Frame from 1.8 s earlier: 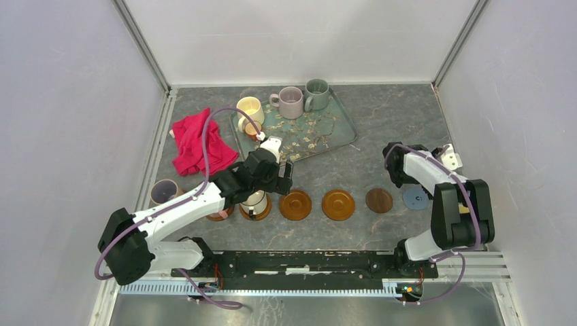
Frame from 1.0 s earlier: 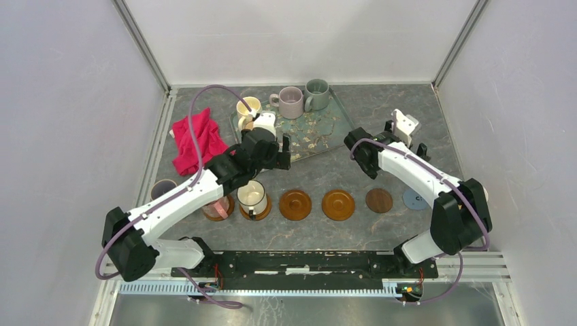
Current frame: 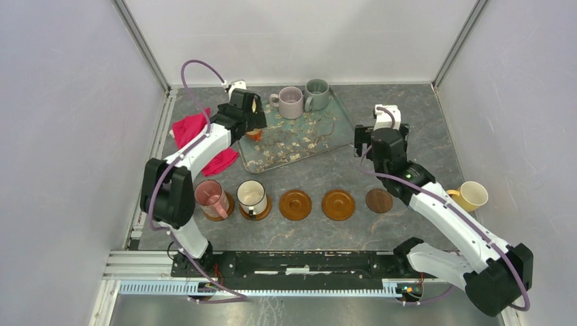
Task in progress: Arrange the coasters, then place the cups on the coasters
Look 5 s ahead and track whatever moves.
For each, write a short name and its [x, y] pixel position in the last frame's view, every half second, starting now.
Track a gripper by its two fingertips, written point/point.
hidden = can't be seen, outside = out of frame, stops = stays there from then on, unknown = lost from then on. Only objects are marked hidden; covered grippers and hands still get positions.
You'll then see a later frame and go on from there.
cream mug: [250, 113] [250, 113] [250, 113] [251, 112] [253, 112] [253, 112] [253, 112] [251, 111] [248, 109] [254, 105] [271, 115]
robot's left gripper: [236, 126]/[260, 121] [237, 123]/[259, 117] [243, 117]/[262, 111] [235, 117]/[254, 111] [241, 118]/[255, 114] [246, 119]/[256, 116] [247, 123]/[255, 121] [250, 124]/[253, 123] [246, 123]/[249, 122] [248, 113]/[252, 113] [270, 118]/[274, 118]
robot's right gripper: [361, 139]/[391, 138] [357, 143]/[385, 140] [356, 144]/[385, 141] [355, 145]/[384, 141] [355, 145]/[384, 142] [355, 145]/[384, 142] [354, 146]/[382, 143] stops

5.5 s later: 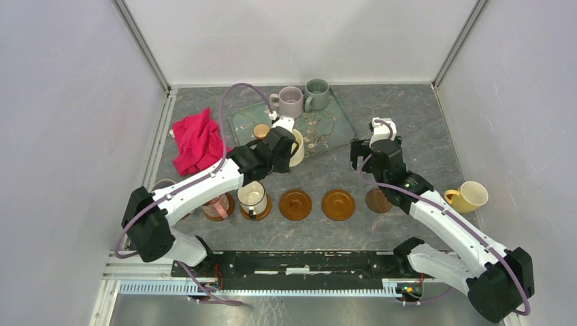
cream mug: [290, 149] [297, 183] [296, 197] [295, 200] stops
robot's left gripper: [283, 160]/[287, 161] [288, 194]/[292, 195] [287, 208]/[291, 210] [288, 211]/[292, 213] [287, 212]/[291, 214] [288, 213]/[292, 214] [284, 211]/[297, 216] [284, 198]/[308, 206] [258, 162]/[285, 166] [240, 166]/[265, 166] [229, 171]/[254, 171]
robot's right gripper: [353, 153]/[380, 151] [353, 153]/[381, 152] [353, 153]/[380, 152] [352, 154]/[379, 153] [352, 154]/[379, 153] [352, 154]/[379, 153] [351, 155]/[378, 154] [347, 154]/[374, 153] [327, 131]/[353, 131] [303, 103]/[328, 103] [308, 92]/[331, 95]

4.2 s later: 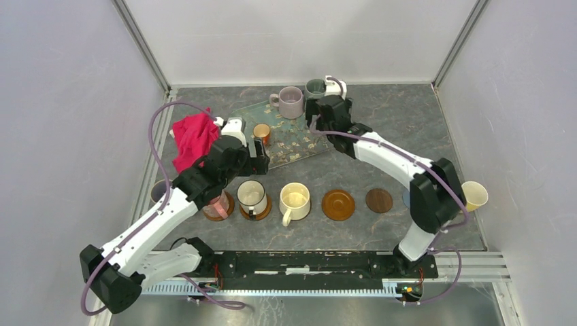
grey-green mug: [316, 95] [316, 95] [316, 95] [316, 95] [316, 95] [320, 95] [323, 95] [327, 100] [333, 110] [338, 120] [342, 141]
robot's left gripper: [243, 159]/[269, 159] [234, 167]/[259, 167] [228, 171]/[253, 171] stops
robot's right gripper: [311, 116]/[336, 115] [302, 98]/[327, 98] [313, 92]/[335, 96] [309, 101]/[330, 104] [307, 92]/[329, 96] [312, 98]/[330, 102] [321, 105]/[333, 106] [323, 100]/[326, 100] [329, 111]/[333, 111] [338, 130]/[342, 129] [343, 145]/[348, 144]

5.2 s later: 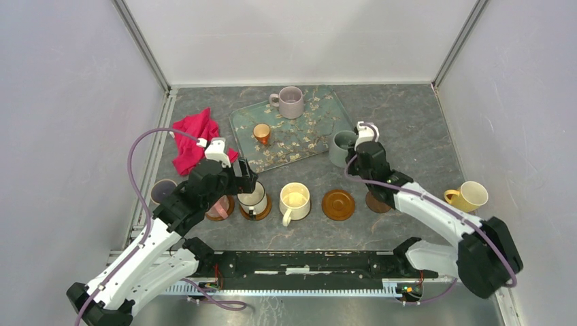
grey-green mug: [343, 150] [340, 175] [339, 192] [340, 195] [340, 196] [340, 200] stops
robot's left gripper: [231, 174]/[256, 174] [231, 175]/[256, 175] [235, 175]/[260, 175] [236, 173]/[261, 173] [236, 173]/[261, 172] [237, 172]/[262, 172] [237, 172]/[262, 172] [237, 171]/[262, 171] [237, 171]/[262, 171] [246, 155]/[272, 155] [264, 121]/[290, 122]
robot's right gripper: [347, 157]/[352, 157] [345, 184]/[349, 183] [344, 202]/[348, 200] [345, 205]/[350, 203] [345, 206]/[350, 204] [346, 210]/[351, 208] [341, 210]/[346, 208] [342, 210]/[346, 208] [339, 212]/[349, 208] [331, 201]/[356, 191] [337, 177]/[363, 169]

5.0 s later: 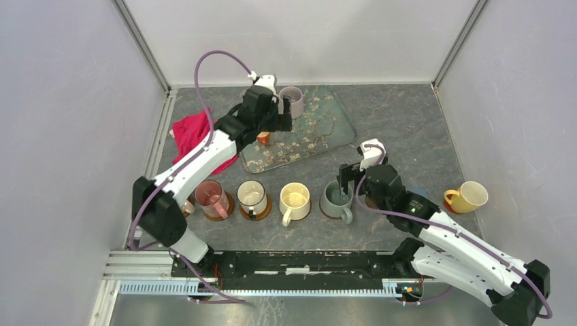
mauve mug: [288, 102] [288, 102] [288, 102] [288, 102] [297, 105] [307, 112] [315, 115] stops
robot's left gripper: [264, 119]/[290, 120] [265, 90]/[288, 89] [268, 84]/[289, 81] [274, 92]/[293, 89] [283, 107]/[301, 104] [297, 113]/[316, 111] [313, 122]/[333, 122] [293, 108]/[316, 106] [265, 123]/[289, 121] [250, 151]/[274, 151] [246, 162]/[269, 164]
robot's right gripper: [337, 176]/[363, 168] [340, 169]/[366, 161] [347, 170]/[374, 162] [349, 170]/[376, 162] [350, 170]/[377, 162] [351, 170]/[378, 162] [352, 169]/[379, 162] [343, 165]/[370, 158] [331, 155]/[358, 149] [317, 139]/[341, 135] [309, 126]/[331, 123]

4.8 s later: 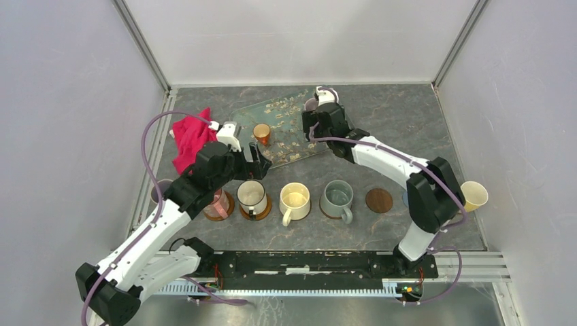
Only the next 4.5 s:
mauve mug: [316, 115] [316, 115] [316, 115] [317, 115] [319, 114] [324, 116] [334, 124] [352, 140] [369, 157] [380, 170]
robot's right gripper: [308, 129]/[331, 125] [311, 121]/[331, 120] [310, 122]/[328, 121] [314, 126]/[325, 126] [319, 126]/[322, 125] [320, 126]/[325, 126] [333, 133]/[337, 132] [354, 148]/[358, 148] [371, 167]/[375, 167] [379, 187]/[384, 187]

